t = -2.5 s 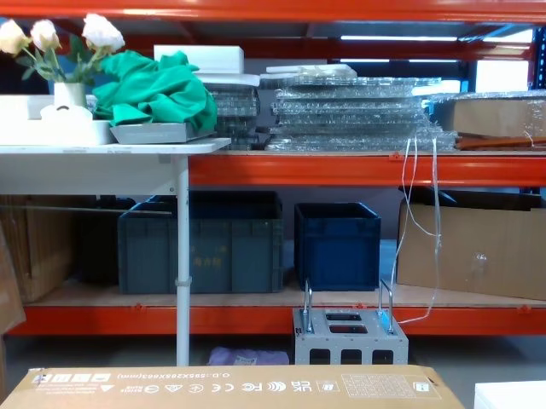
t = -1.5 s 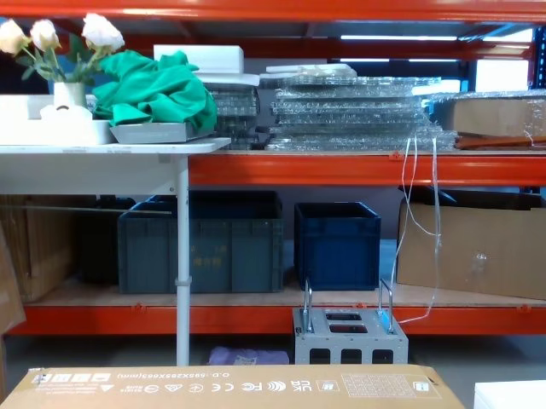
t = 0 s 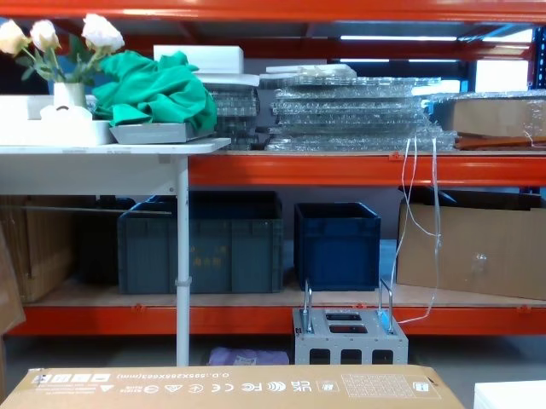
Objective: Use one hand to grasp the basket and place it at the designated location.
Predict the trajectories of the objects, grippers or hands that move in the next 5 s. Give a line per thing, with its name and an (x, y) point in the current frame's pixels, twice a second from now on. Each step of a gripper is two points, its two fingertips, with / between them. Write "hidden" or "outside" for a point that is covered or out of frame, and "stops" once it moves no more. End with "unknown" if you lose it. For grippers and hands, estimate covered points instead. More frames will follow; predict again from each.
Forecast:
clear plastic basket with brown handle: hidden hidden hidden (493, 278) (463, 288) (430, 298) (397, 312) (380, 334) (374, 359) (368, 384) (367, 390)
black two-finger gripper: outside outside outside outside (543, 210)/(544, 222) (519, 220)/(524, 234) (474, 252)/(485, 271) (449, 299)/(462, 315) (439, 349)/(452, 358) (429, 399)/(442, 400) (428, 379)/(448, 399)

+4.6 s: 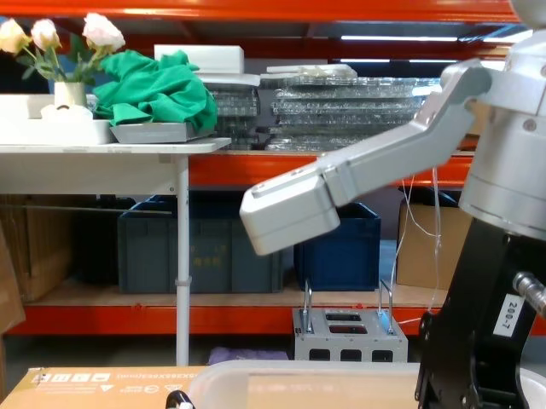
black two-finger gripper: (427, 407)/(440, 407) (428, 372)/(449, 396) (430, 335)/(458, 383) (436, 291)/(472, 356) (455, 245)/(497, 302) (450, 261)/(497, 324) (424, 321)/(462, 400) (399, 361)/(435, 407) (395, 396)/(430, 407) (399, 407)/(426, 407) (408, 407)/(424, 407)

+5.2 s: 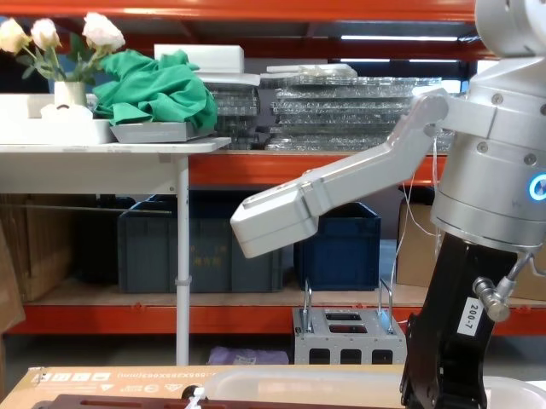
clear plastic basket with brown handle: (370, 390) (374, 381) (377, 371) (396, 343) (445, 308) (485, 288) (521, 260) hidden hidden hidden hidden
black two-finger gripper: (413, 407)/(425, 407) (421, 403)/(432, 407) (428, 397)/(438, 407) (464, 330)/(473, 353) (537, 254)/(541, 270) outside outside outside outside outside outside

